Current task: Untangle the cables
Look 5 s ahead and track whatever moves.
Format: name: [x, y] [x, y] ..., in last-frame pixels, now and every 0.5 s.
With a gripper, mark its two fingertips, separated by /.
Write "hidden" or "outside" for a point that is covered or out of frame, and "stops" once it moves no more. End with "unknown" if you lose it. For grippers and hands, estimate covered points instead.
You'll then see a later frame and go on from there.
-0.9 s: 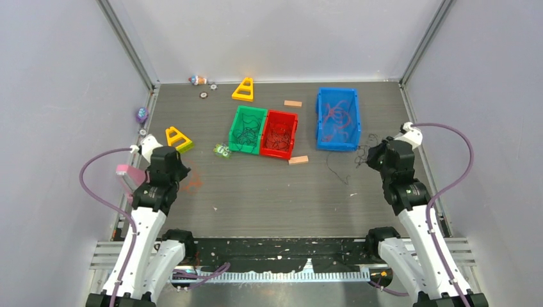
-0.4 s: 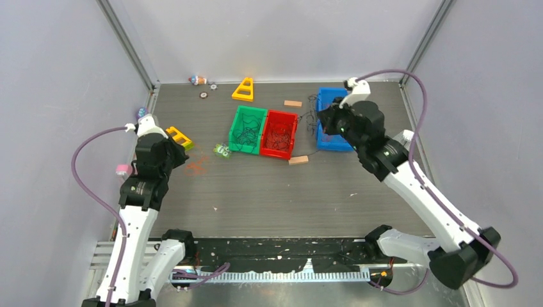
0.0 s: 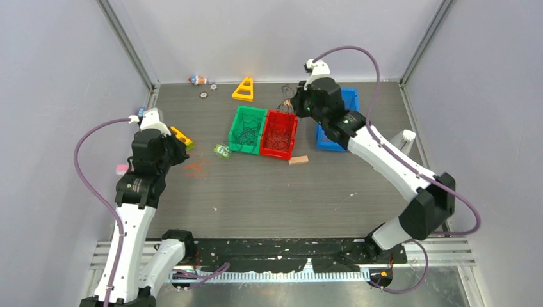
thin black cable: [286, 103] [278, 120] [279, 138] stops
thin orange cable: [195, 168] [200, 167] [218, 162] [243, 159] [259, 155] [270, 148] [334, 122] [336, 121] stops
robot's left gripper: [184, 144]/[184, 144] [189, 144]/[190, 144] [212, 139]/[212, 139] [240, 135]/[241, 135] [257, 134]/[257, 134] [251, 130]/[266, 134] [226, 137]/[248, 139] [217, 141]/[241, 142] [207, 154]/[232, 155] [190, 162]/[216, 161] [180, 156]/[204, 153]
robot's right gripper: [293, 101]/[293, 101] [282, 121]/[283, 121] [277, 134]/[285, 132] [276, 135]/[295, 125] [262, 161]/[273, 143] [265, 143]/[266, 143] [335, 99]/[336, 99] [328, 102]/[351, 107] [335, 118]/[359, 121] [346, 149]/[371, 150] [350, 145]/[375, 146]

